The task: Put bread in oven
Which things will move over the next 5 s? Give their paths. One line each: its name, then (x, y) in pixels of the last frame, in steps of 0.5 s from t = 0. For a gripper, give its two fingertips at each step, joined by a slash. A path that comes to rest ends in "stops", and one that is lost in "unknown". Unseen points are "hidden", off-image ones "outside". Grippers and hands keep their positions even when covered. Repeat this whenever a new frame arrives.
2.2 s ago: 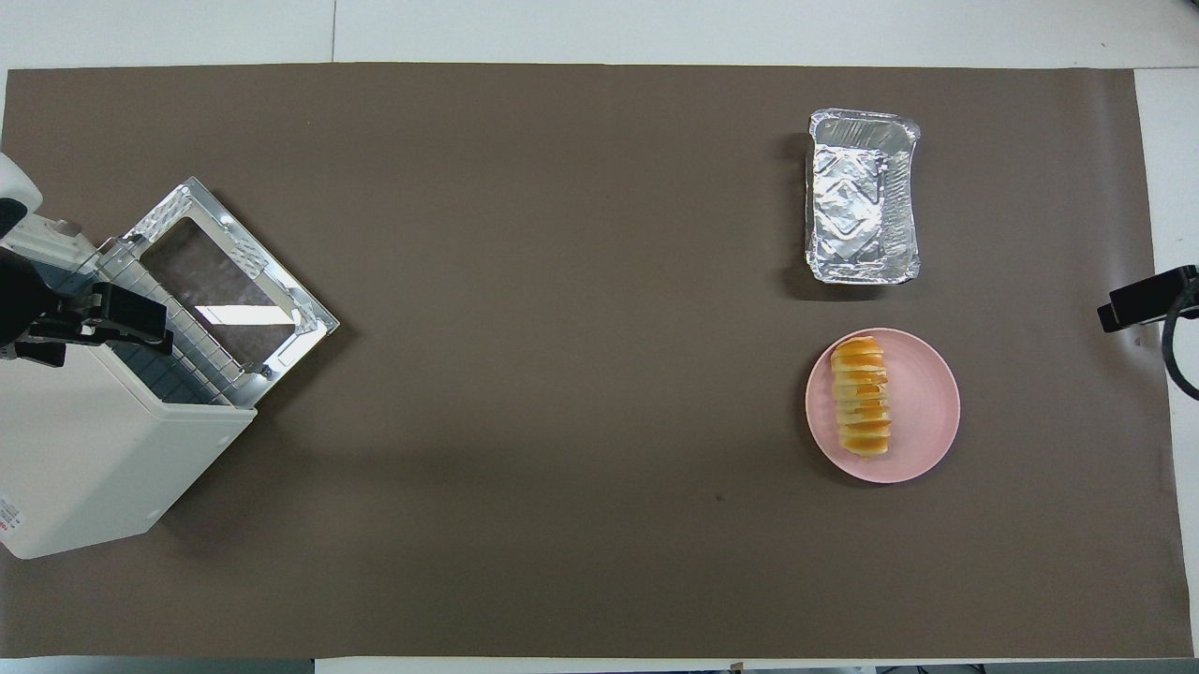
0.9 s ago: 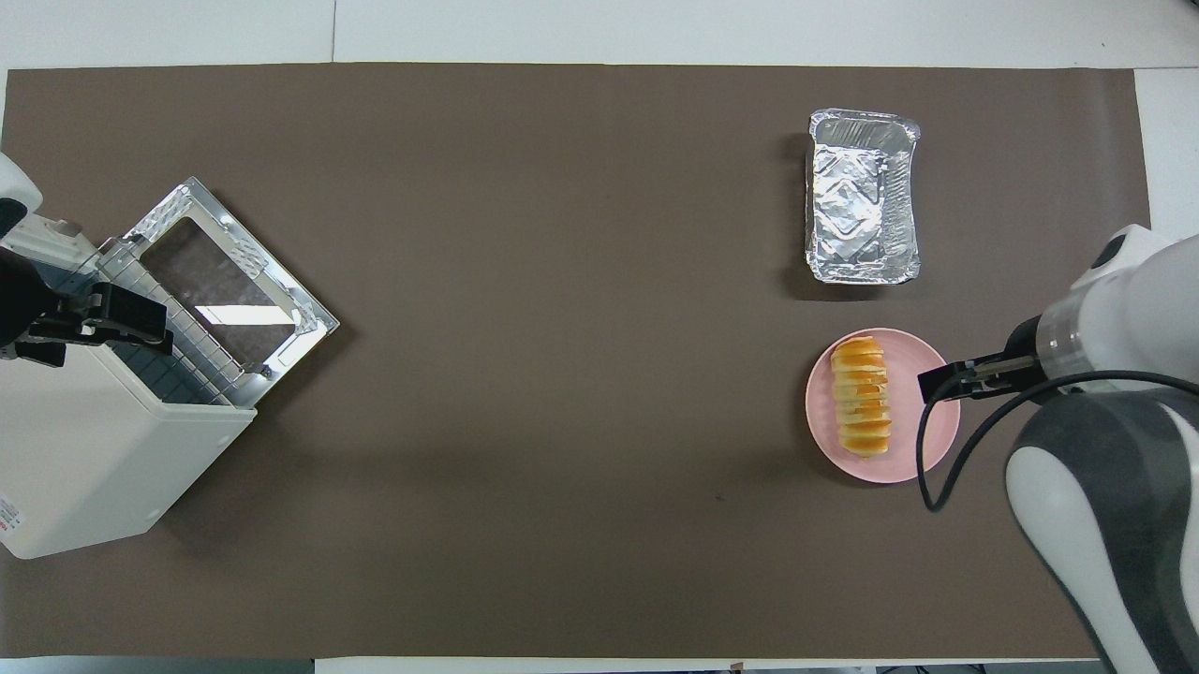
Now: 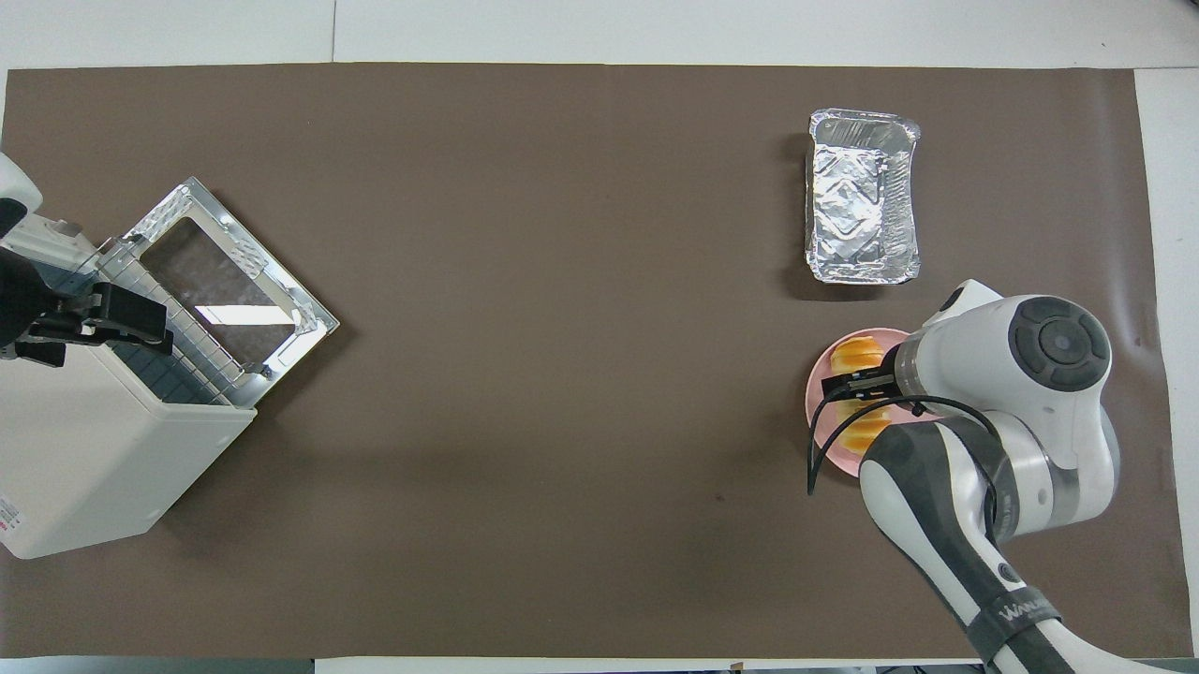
ridged golden bread loaf: (860, 395) (860, 395) (856, 393) (857, 389) (875, 325) (894, 261) (868, 199) (856, 187) stops
robot's right gripper: (901, 381)/(833, 391) (891, 396)/(827, 407) (866, 394)/(845, 397) (867, 392)/(858, 394) (902, 315)/(892, 317) (908, 231)/(898, 233) (875, 196)/(866, 197) (864, 181)/(856, 182) (894, 178)/(840, 186) (939, 174)/(872, 184) (951, 188)/(886, 200)

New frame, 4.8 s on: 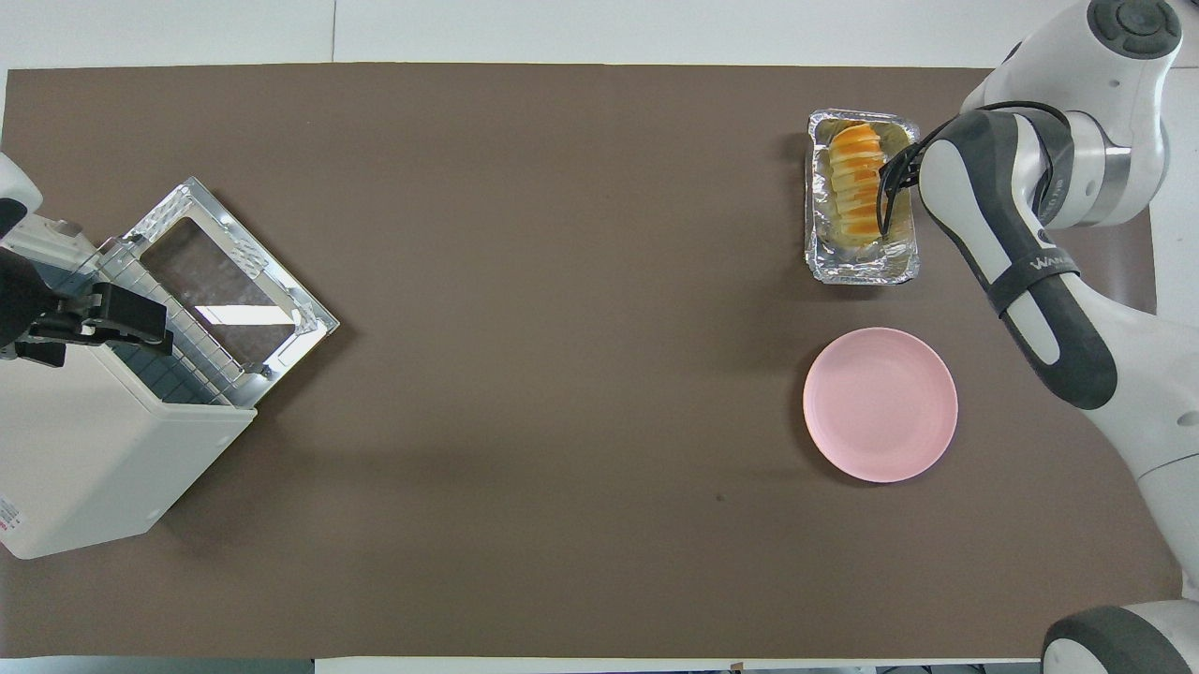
ridged golden bread loaf: (856, 183) (862, 185) (860, 187) (856, 195) (753, 198) (607, 234) (539, 269) (551, 300) (553, 307) stops
aluminium foil tray: (862, 197) (864, 197) (864, 202) (860, 212) (750, 213) (592, 247) (520, 287) (539, 318) (542, 326) stops
robot's right gripper: (958, 180)/(892, 193) (940, 198)/(889, 209) (905, 204)/(903, 204) (907, 209)/(906, 209) (825, 206)/(824, 206) (645, 254)/(644, 254) (585, 292)/(584, 292) (595, 328)/(594, 328) (637, 317)/(589, 311) (751, 284)/(681, 271) (919, 242)/(846, 233)

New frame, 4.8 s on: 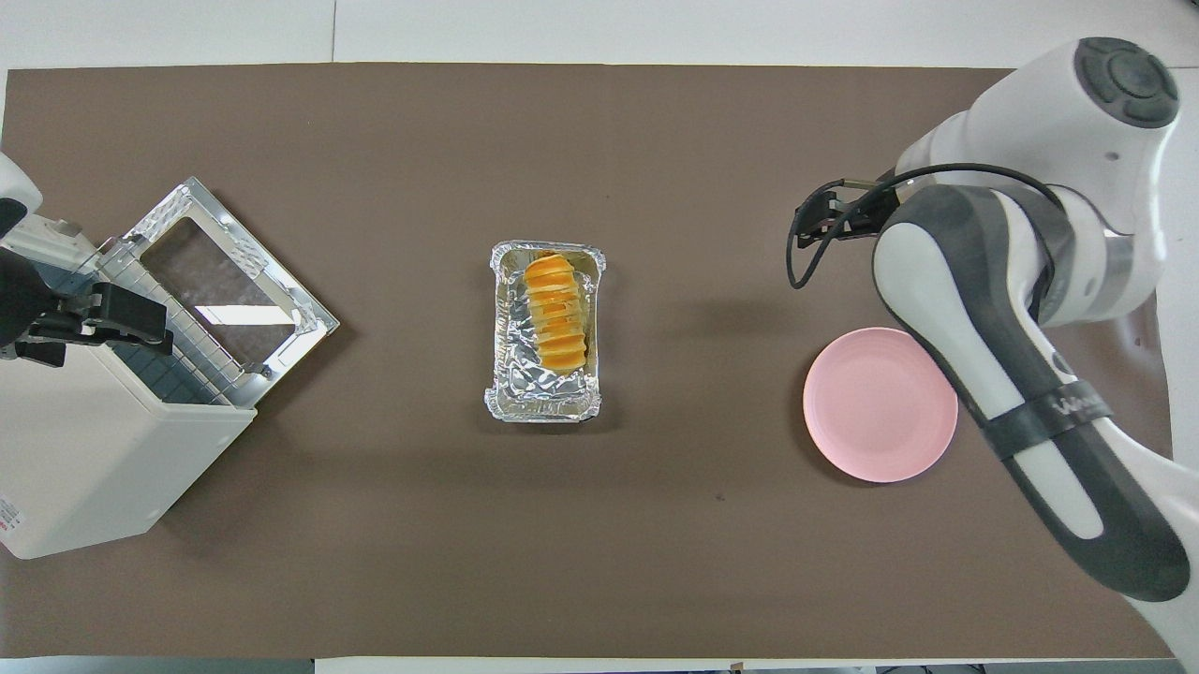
ridged golden bread loaf: (555, 313) (555, 313) (555, 313) (555, 313) (555, 313) (544, 307) (518, 292) (492, 277) (390, 249) (249, 250) (163, 299)
aluminium foil tray: (545, 331) (545, 331) (545, 331) (545, 331) (545, 331) (533, 326) (505, 313) (476, 299) (374, 274) (235, 277) (156, 313)
robot's left gripper: (160, 343)/(57, 355) (162, 342)/(59, 353) (237, 318)/(135, 320) (431, 284)/(337, 291) (604, 271)/(528, 276) (622, 330)/(564, 331) (600, 343)/(588, 343) (567, 325)/(566, 325) (431, 236)/(430, 237) (259, 224)/(258, 225) (185, 285)/(184, 286)
robot's right gripper: (874, 250)/(803, 240) (1007, 257)/(929, 260) (1103, 272)/(1012, 284) (1174, 294)/(1073, 310) (1191, 296)/(1084, 316) stops

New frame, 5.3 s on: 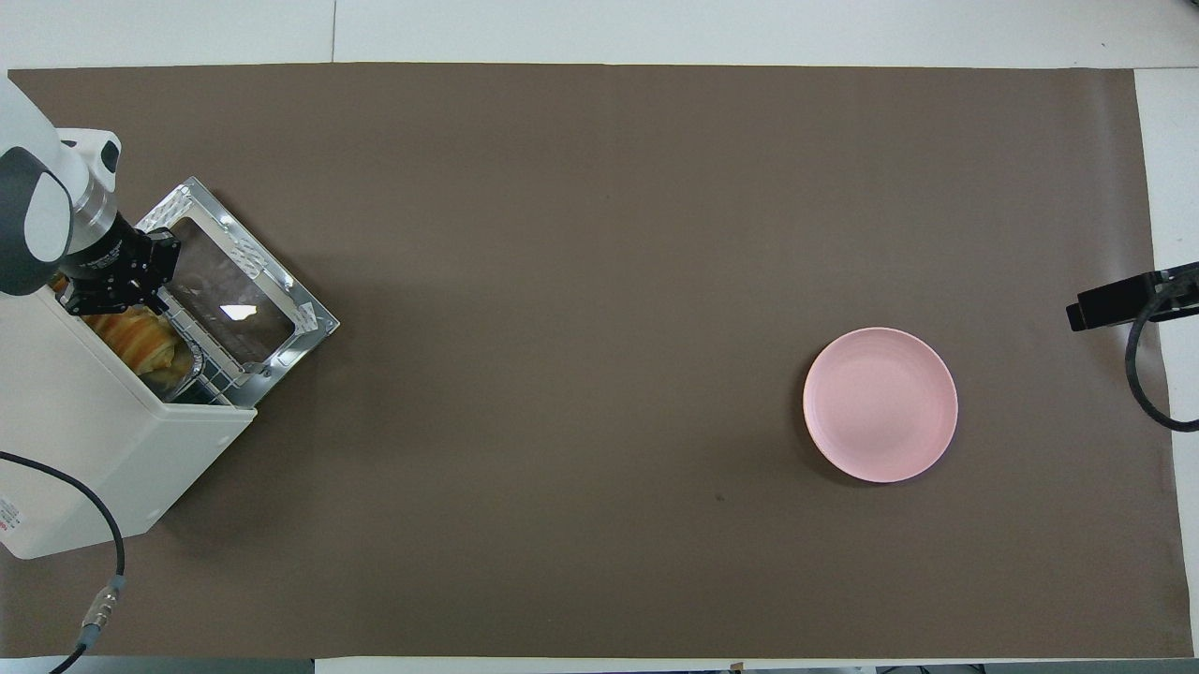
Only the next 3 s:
robot's left gripper: (156, 304)/(155, 305) (156, 297)/(141, 307) (175, 226)/(110, 272) (148, 207)/(59, 245) (66, 322)/outside (103, 330)/outside (113, 330)/(5, 333)

